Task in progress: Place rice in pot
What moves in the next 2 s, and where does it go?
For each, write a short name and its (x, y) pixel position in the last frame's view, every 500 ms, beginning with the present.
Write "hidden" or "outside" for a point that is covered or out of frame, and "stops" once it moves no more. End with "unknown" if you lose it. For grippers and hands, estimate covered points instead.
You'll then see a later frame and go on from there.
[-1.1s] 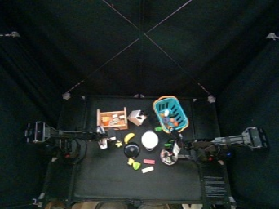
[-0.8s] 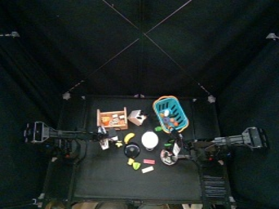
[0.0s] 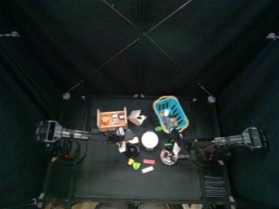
robot's left gripper: (131, 142) (142, 139) (148, 137) stops

